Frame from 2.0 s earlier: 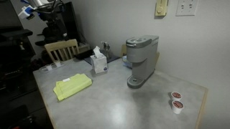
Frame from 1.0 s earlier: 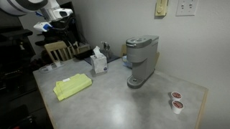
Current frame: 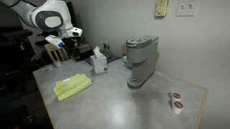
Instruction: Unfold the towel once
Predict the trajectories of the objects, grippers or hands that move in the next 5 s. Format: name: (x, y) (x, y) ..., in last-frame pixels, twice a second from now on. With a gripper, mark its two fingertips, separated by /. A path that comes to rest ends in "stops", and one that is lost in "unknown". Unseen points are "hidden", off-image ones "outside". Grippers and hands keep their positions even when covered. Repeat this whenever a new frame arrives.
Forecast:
gripper: (78, 60)/(71, 56) (78, 64)/(71, 60) (79, 73)/(74, 68) (80, 73)/(75, 67) (79, 71)/(73, 65) (81, 74)/(74, 68) (81, 71)/(76, 66) (78, 68)/(76, 63) (82, 74)/(80, 69) (85, 77)/(83, 72) (86, 76)/(84, 72)

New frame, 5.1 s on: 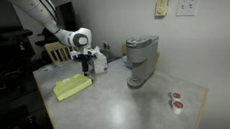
yellow-green towel: (73, 86) (73, 86) (73, 86) (73, 86) (73, 86) (73, 86) (73, 86) (75, 84) (76, 82) stops
gripper: (86, 75)/(84, 71) (83, 75)/(82, 71) (83, 75)/(82, 72) (84, 76)/(83, 73) (83, 78)/(82, 76) (82, 77)/(82, 77) (83, 77)/(83, 77) (83, 73)/(83, 73) (82, 71)/(82, 71) (81, 72)/(81, 71) (80, 70)/(80, 70)

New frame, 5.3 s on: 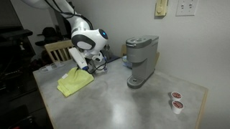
yellow-green towel: (75, 81) (75, 82) (75, 83) (75, 84) (75, 84) (76, 84) (76, 83) (76, 84) (76, 84) (76, 86) (76, 86)
gripper: (78, 69)/(77, 69) (76, 70)/(76, 70) (77, 73)/(77, 72) (79, 75)/(78, 74) (80, 78)/(80, 77) (81, 80)/(81, 79) (85, 82)/(85, 82) (88, 80)/(87, 79) (85, 79)/(84, 79) (84, 82)/(83, 82) (84, 82)/(83, 82)

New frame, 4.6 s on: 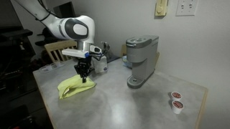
yellow-green towel: (76, 86) (77, 86) (76, 87) (76, 87) (75, 88) (76, 89) (77, 92) (78, 95) (79, 98) (81, 98) (81, 97)
gripper: (84, 82)/(83, 82) (84, 82)/(83, 82) (85, 81)/(84, 81) (85, 82)/(84, 81) (86, 83)/(85, 82) (87, 84)/(86, 84) (89, 85)/(88, 85) (89, 85)/(89, 85) (92, 86)/(86, 85) (97, 82)/(84, 80) (88, 71)/(78, 66)

